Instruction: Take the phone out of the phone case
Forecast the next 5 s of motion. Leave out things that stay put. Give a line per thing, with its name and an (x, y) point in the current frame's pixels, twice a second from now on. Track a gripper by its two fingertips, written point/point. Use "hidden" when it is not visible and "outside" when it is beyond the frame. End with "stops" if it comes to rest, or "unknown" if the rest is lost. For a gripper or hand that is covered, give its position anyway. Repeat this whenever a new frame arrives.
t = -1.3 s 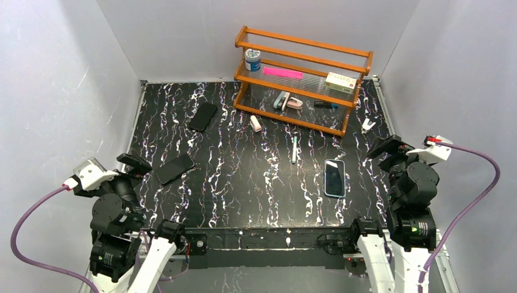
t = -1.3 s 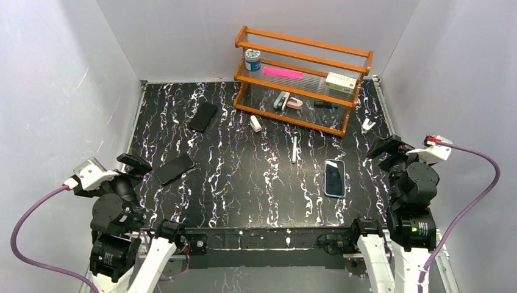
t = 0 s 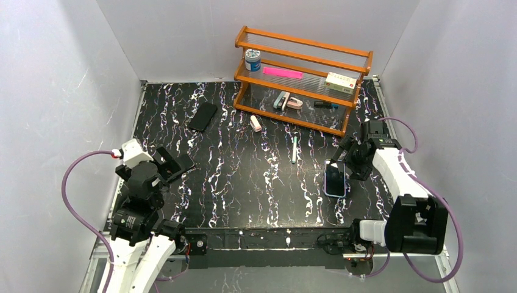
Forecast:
black smartphone: (334, 178) (330, 178) (325, 177) (313, 180) (290, 180) (272, 176) (266, 175) (263, 175) (261, 160) (262, 148) (263, 141)
light blue phone case: (334, 178) (330, 178) (325, 177) (313, 180) (290, 180) (272, 176) (266, 175) (263, 175) (261, 160) (262, 148) (263, 142)
left gripper: (181, 169)/(173, 179) (184, 170)/(176, 179) (188, 171)/(180, 180) (193, 172)/(185, 180) (217, 161)/(208, 170) (243, 154)/(231, 164) (251, 156)/(242, 164) (254, 158)/(249, 164) (249, 148)/(245, 154) (249, 139)/(244, 145) (249, 135)/(245, 142)
right gripper: (333, 161)/(350, 178) (324, 167)/(345, 178) (316, 172)/(339, 177) (302, 178)/(326, 179) (280, 175)/(298, 176) (265, 171)/(280, 174) (261, 169)/(274, 173) (260, 168)/(271, 172) (266, 157)/(274, 166) (274, 154)/(280, 162) (275, 152)/(282, 159)

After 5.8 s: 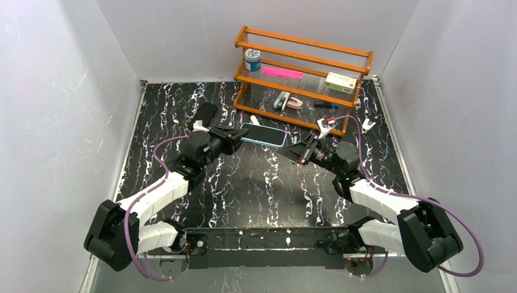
black smartphone: (263, 135) (263, 133) (265, 134) (267, 132) (267, 130) (265, 128) stops
light blue phone case: (263, 135) (263, 134) (265, 134) (267, 132) (267, 130) (265, 128) stops
left gripper: (249, 130)/(244, 138) (248, 128)/(243, 136) (250, 128)/(245, 136) (253, 125)/(247, 134) (256, 119)/(250, 130) (257, 117)/(250, 128) (256, 117)/(250, 128) (257, 117)/(250, 127) (257, 116)/(250, 127) (258, 115)/(251, 125) (258, 113)/(252, 122)
right gripper: (278, 150)/(284, 155) (278, 148)/(284, 153) (279, 145)/(284, 151) (279, 138)/(284, 145) (278, 135)/(283, 143) (276, 135)/(281, 144) (273, 142)/(280, 149) (274, 143)/(280, 149) (275, 143)/(281, 150) (274, 143)/(278, 149) (274, 143)/(275, 149)

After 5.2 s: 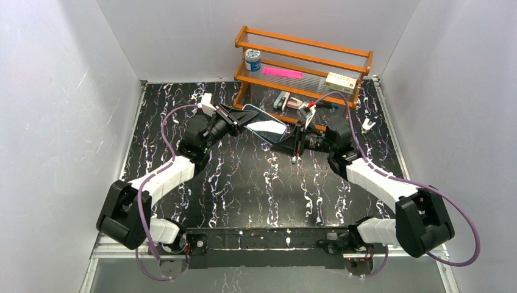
black smartphone: (265, 124) (257, 127) (254, 133) (252, 134) (250, 135) (251, 139) (251, 140) (251, 140) (254, 140) (256, 137) (258, 131)
light blue phone case: (265, 124) (257, 127) (254, 133) (252, 134) (250, 135) (251, 139) (251, 140) (251, 140) (254, 140) (256, 137) (258, 131)
left gripper: (258, 113)/(252, 121) (254, 115)/(249, 121) (254, 120)/(249, 124) (254, 122)/(249, 125) (254, 123)/(249, 127) (256, 127)/(251, 130) (256, 129)/(251, 131) (256, 129)/(251, 132) (258, 129)/(254, 132) (261, 125)/(256, 129) (260, 119)/(254, 124)
right gripper: (274, 143)/(274, 149) (283, 142)/(278, 153) (281, 145)/(278, 157) (275, 148)/(275, 160) (271, 151)/(271, 162) (268, 151)/(267, 164) (267, 153)/(266, 165) (267, 151)/(266, 161) (267, 147)/(268, 155) (276, 141)/(272, 154) (279, 148)/(277, 156)

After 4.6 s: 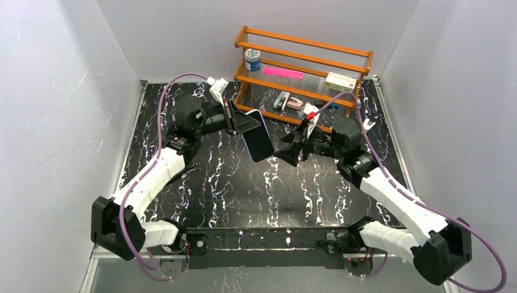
black smartphone: (257, 135) (258, 130) (261, 125) (261, 125) (262, 127) (265, 131) (267, 127) (269, 118) (272, 114) (274, 113) (272, 119)
light blue phone case: (257, 135) (258, 130) (261, 125) (261, 125) (262, 127) (265, 131) (267, 127) (269, 118) (272, 114) (274, 112) (270, 115)
left gripper: (262, 123)/(256, 127) (259, 117)/(254, 122) (259, 112)/(254, 118) (260, 112)/(255, 118) (262, 114)/(256, 120) (264, 119)/(258, 125) (256, 123)/(249, 130) (256, 132)/(249, 141) (265, 135)/(258, 143) (269, 129)/(265, 138) (264, 124)/(262, 132)
right gripper: (280, 139)/(274, 154) (278, 151)/(278, 156) (273, 142)/(277, 147) (273, 140)/(277, 146) (270, 140)/(275, 145) (268, 140)/(274, 145) (269, 133)/(275, 138) (272, 124)/(278, 131) (274, 120)/(280, 128) (277, 119)/(283, 126) (275, 124)/(281, 131)

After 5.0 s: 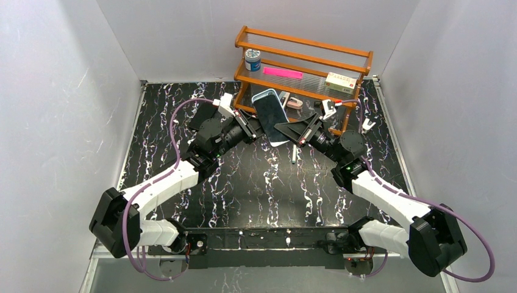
black smartphone: (271, 120) (276, 130) (282, 145) (281, 157) (274, 166) (272, 167) (271, 169) (272, 170) (267, 170) stops
light blue phone case: (270, 115) (258, 109) (252, 142) (252, 164) (250, 169) (249, 171) stops
left gripper: (263, 124)/(262, 132) (259, 117)/(255, 124) (254, 149)/(249, 153) (253, 169)/(248, 171) (251, 174)/(246, 175) (248, 172)/(242, 174) (243, 171)/(235, 174) (236, 167)/(229, 171) (229, 164)/(221, 170) (223, 163)/(215, 168) (206, 151)/(197, 160)
right gripper: (275, 125)/(280, 132) (278, 135)/(283, 141) (283, 148)/(287, 154) (281, 161)/(286, 166) (274, 169)/(279, 174) (271, 170)/(275, 179) (269, 171)/(273, 183) (272, 166)/(273, 180) (264, 164)/(266, 178) (264, 161)/(265, 175) (275, 157)/(276, 172)

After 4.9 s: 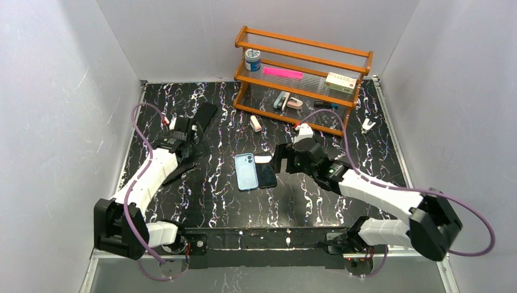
left gripper: (206, 151)/(197, 160) (209, 151)/(199, 157) (199, 156)/(187, 168) (191, 160)/(179, 176) (190, 159)/(181, 169) (188, 146)/(177, 158) (195, 146)/(185, 150) (192, 156)/(182, 162) (202, 157)/(188, 171) (206, 154)/(190, 169) (206, 152)/(190, 168)
right gripper: (275, 156)/(275, 171) (282, 164)/(290, 181) (285, 166)/(294, 183) (287, 166)/(296, 184) (286, 167)/(295, 185) stops

